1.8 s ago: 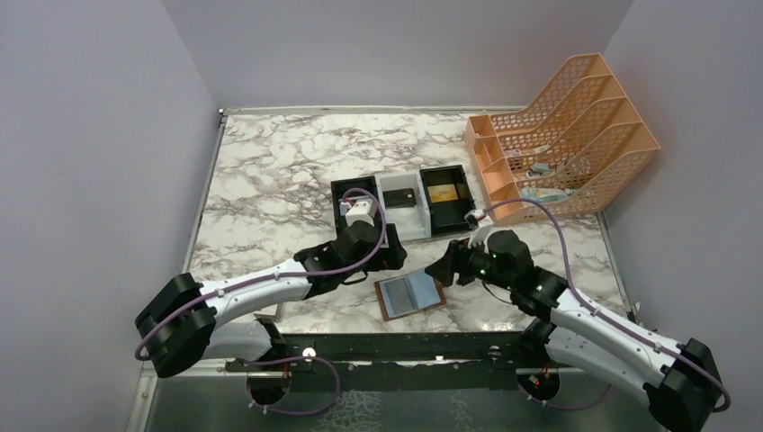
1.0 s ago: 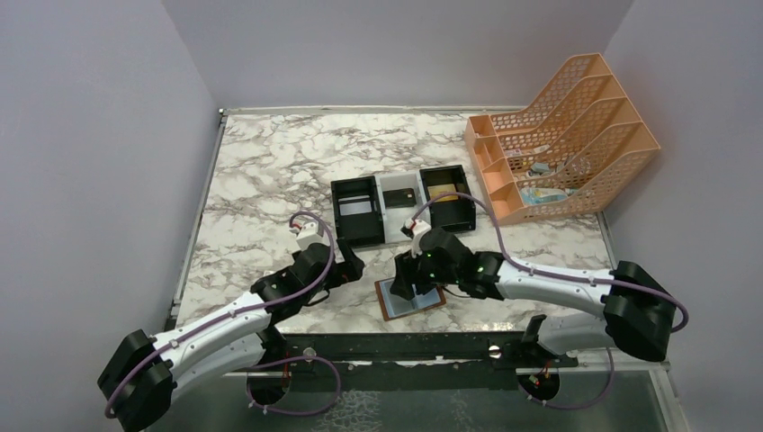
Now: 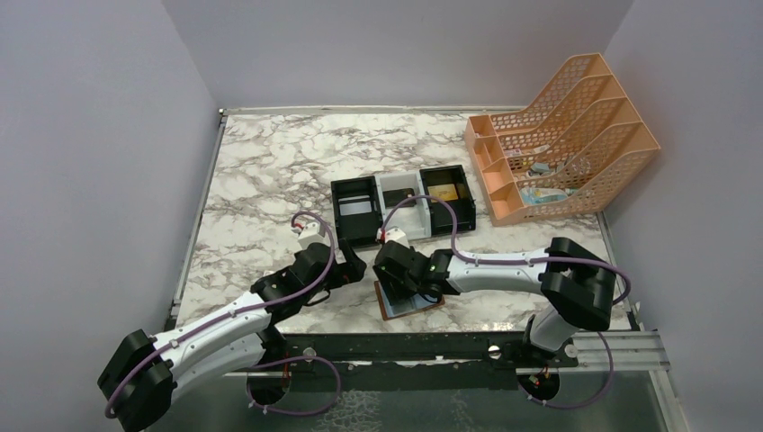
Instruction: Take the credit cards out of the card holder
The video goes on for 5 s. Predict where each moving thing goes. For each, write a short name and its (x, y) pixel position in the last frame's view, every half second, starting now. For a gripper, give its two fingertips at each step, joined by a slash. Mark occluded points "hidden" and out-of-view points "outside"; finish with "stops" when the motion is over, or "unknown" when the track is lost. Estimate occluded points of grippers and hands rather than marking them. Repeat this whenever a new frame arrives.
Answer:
brown card holder: (410, 294) (403, 294) (398, 295) (398, 295) (398, 295) (396, 293) stops
robot's left gripper: (335, 271)/(364, 264) (338, 273)/(367, 266) (345, 278)/(374, 273) (344, 278)/(372, 273) (333, 274)/(361, 266) (332, 275)/(361, 267) (335, 276)/(364, 268) (341, 274)/(368, 268) (365, 284)/(376, 283) (369, 292)/(376, 292) (371, 300)/(379, 300)
robot's right gripper: (388, 294)/(407, 283) (385, 290)/(399, 283) (389, 285)/(393, 283) (381, 290)/(395, 281) (375, 292)/(392, 280) (373, 293)/(391, 280) (370, 294)/(387, 282) (366, 293)/(380, 284) (373, 287)/(385, 282) stops

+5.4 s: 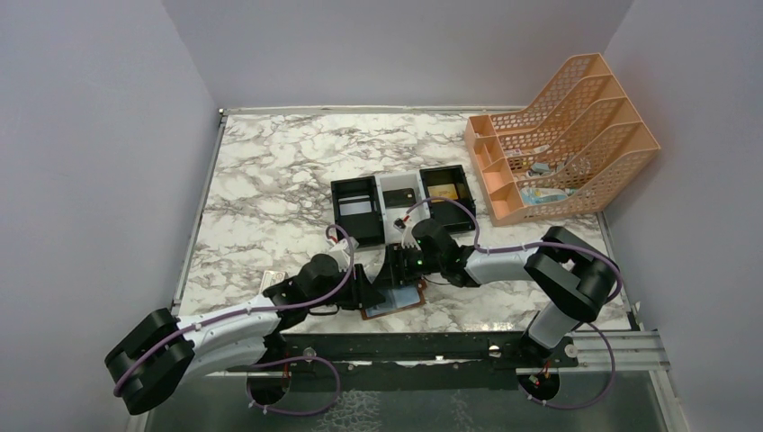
robot's left gripper: (378, 298)/(385, 299) (381, 297)/(389, 298) (392, 293)/(400, 294) (404, 291)/(420, 294) (389, 288)/(404, 290) (391, 289)/(402, 290) (397, 288)/(406, 289) (399, 286)/(408, 286) stops
robot's right gripper: (373, 287)/(385, 284) (376, 289)/(393, 285) (394, 265)/(416, 261) (414, 261)/(436, 260) (413, 278)/(420, 277) (412, 290)/(415, 290) (413, 286)/(416, 286) (418, 285)/(422, 285) (421, 286)/(424, 285) (419, 286)/(423, 285) (415, 289)/(421, 288)

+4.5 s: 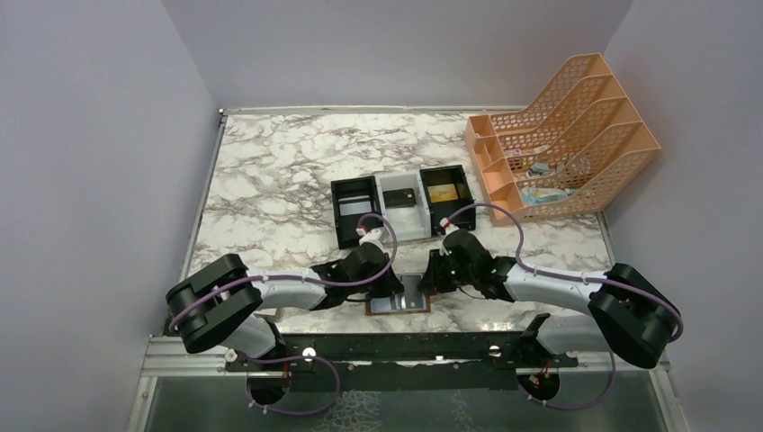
black credit card: (411, 292) (410, 292) (409, 292) (408, 292) (407, 292) (405, 292) (405, 292) (405, 292) (405, 292) (403, 287) (396, 278)

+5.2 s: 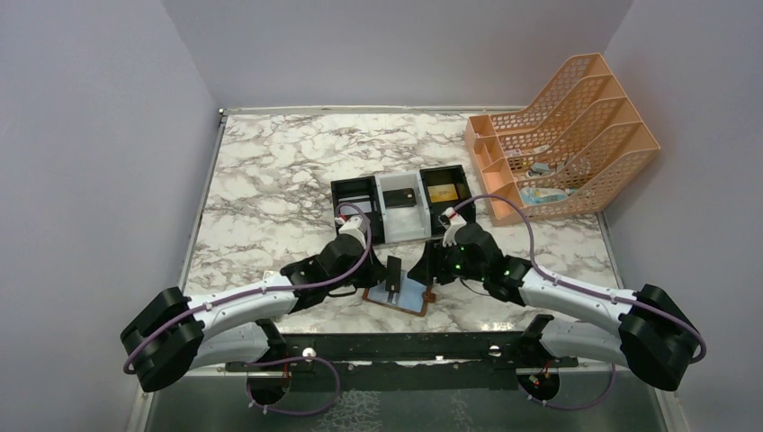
black credit card: (393, 274) (388, 269) (393, 266) (399, 263) (403, 263) (405, 263) (405, 262) (406, 260) (406, 258) (412, 234) hidden
robot's left gripper: (389, 273)/(389, 273) (384, 267)/(384, 267) (388, 265)/(388, 265) (394, 263)/(394, 263) (398, 262)/(398, 262) (399, 263)/(399, 263) (399, 260)/(399, 260) (400, 258)/(400, 258) (399, 261)/(399, 261) (371, 255)/(394, 255) (331, 243)/(365, 243)
robot's right gripper: (408, 274)/(421, 271) (414, 270)/(427, 268) (414, 266)/(421, 263) (409, 269)/(411, 267) (408, 270)/(409, 269) (410, 266)/(410, 265) (412, 266)/(412, 265) (411, 262)/(410, 261) (410, 261)/(410, 261) (414, 239)/(414, 239) (426, 198)/(427, 198)

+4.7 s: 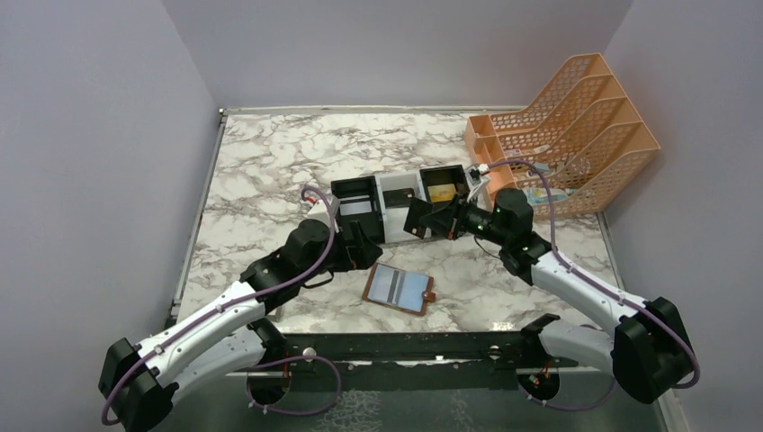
black credit card: (417, 217) hidden hidden hidden hidden hidden hidden hidden hidden (401, 198) (401, 198)
robot's left gripper: (352, 251)/(381, 250) (306, 232)/(340, 228) (283, 230)/(318, 224) (280, 229)/(316, 223) (280, 229)/(316, 223) (280, 229)/(316, 223) (281, 229)/(317, 224) stops
robot's right gripper: (421, 218)/(422, 217) (425, 194)/(426, 193) (407, 192)/(408, 191) (403, 186)/(404, 185) (402, 194)/(404, 190) (400, 202)/(403, 193) (400, 202)/(403, 192) (398, 200)/(401, 191) (399, 204)/(403, 195) (402, 191)/(410, 184) (399, 261)/(406, 258)

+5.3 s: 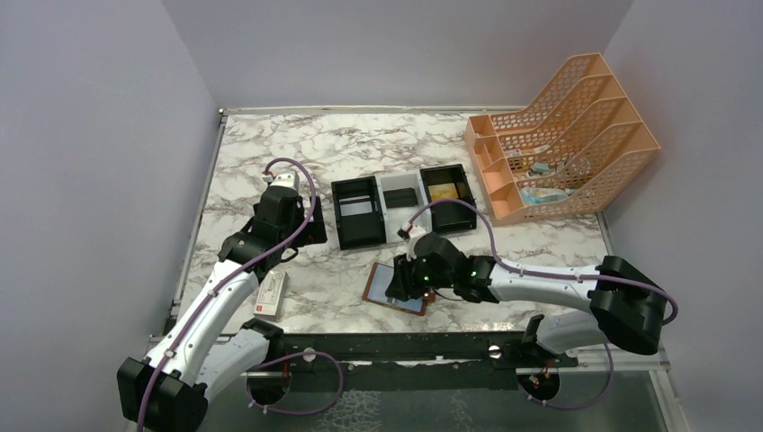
robot's left gripper: (286, 231)/(322, 227) (286, 231)/(322, 228) (289, 231)/(325, 228) (291, 232)/(326, 229) (299, 234)/(333, 232) (324, 250)/(352, 246) (331, 255)/(357, 249) (350, 271)/(366, 267) (366, 284)/(378, 283) (375, 287)/(381, 287) (379, 289)/(381, 288)
robot's right gripper: (387, 291)/(394, 288) (397, 306)/(403, 304) (406, 296)/(414, 293) (398, 317)/(405, 313) (405, 301)/(414, 296) (399, 294)/(413, 286) (393, 282)/(409, 275) (392, 290)/(405, 285) (390, 287)/(398, 284) stops

